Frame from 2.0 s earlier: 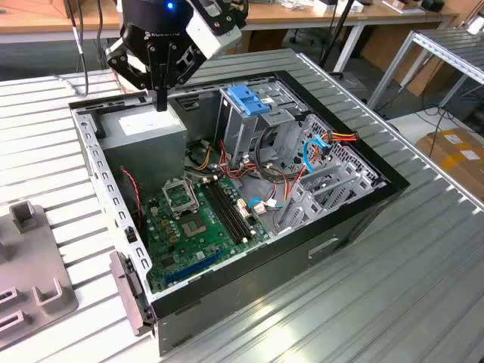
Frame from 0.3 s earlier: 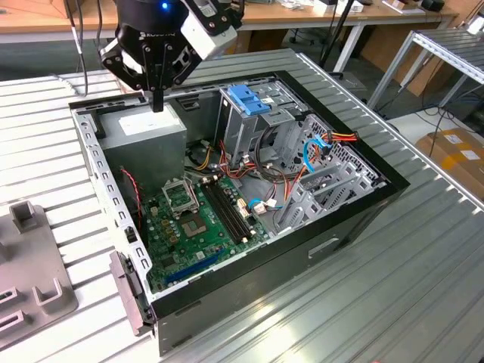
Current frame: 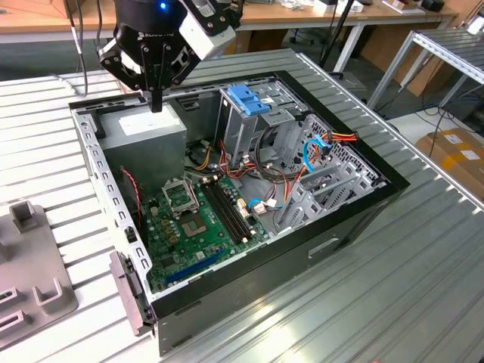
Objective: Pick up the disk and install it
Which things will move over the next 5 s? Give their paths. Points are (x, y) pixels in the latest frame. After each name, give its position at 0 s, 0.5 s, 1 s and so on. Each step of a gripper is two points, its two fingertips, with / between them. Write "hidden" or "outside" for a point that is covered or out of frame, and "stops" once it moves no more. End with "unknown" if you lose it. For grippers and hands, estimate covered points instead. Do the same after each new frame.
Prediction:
gripper: (157, 110)/(157, 111) (154, 111)/(153, 111) (150, 112)/(150, 112) (148, 113)/(147, 113) (145, 113)/(145, 113) (141, 114)/(141, 114) (136, 115)/(136, 115) (133, 116)/(132, 116) (126, 117)/(126, 118) (123, 118)/(123, 118) (118, 119)/(117, 119)

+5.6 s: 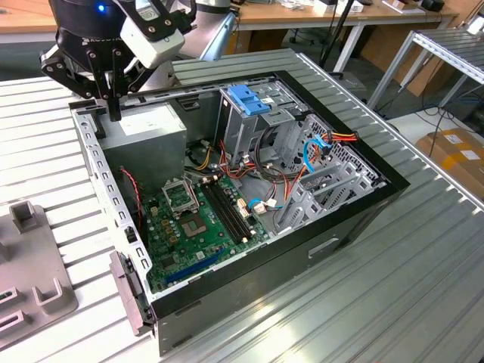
gripper: (117, 119)/(117, 120) (114, 120)/(113, 120) (111, 121)/(110, 121) (106, 122)/(105, 122) (98, 124)/(97, 124) (91, 125)/(90, 125) (84, 127)/(84, 127) (77, 129)/(76, 129) (65, 131)/(64, 131) (53, 134)/(53, 134) (42, 136)/(42, 137)

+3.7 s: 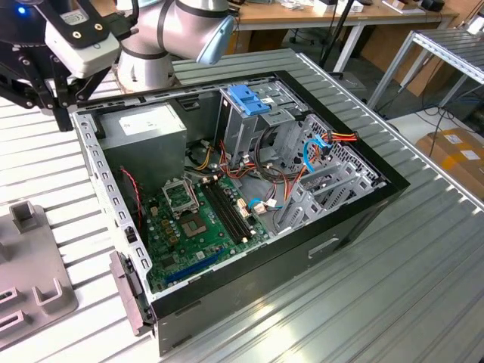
gripper: (70, 130)/(69, 130) (61, 132)/(61, 132) (49, 135)/(49, 135) (36, 138)/(35, 138) (32, 139)/(31, 139) (31, 139)/(30, 139) (31, 139)/(30, 139) (30, 139)/(30, 139) (25, 140)/(24, 140) stops

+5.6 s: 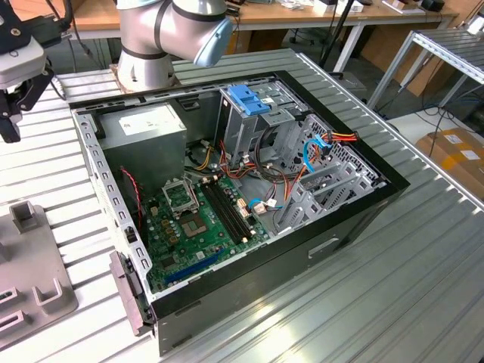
gripper: (18, 142)/(17, 142) (7, 144)/(7, 145) outside outside outside outside outside outside outside outside outside

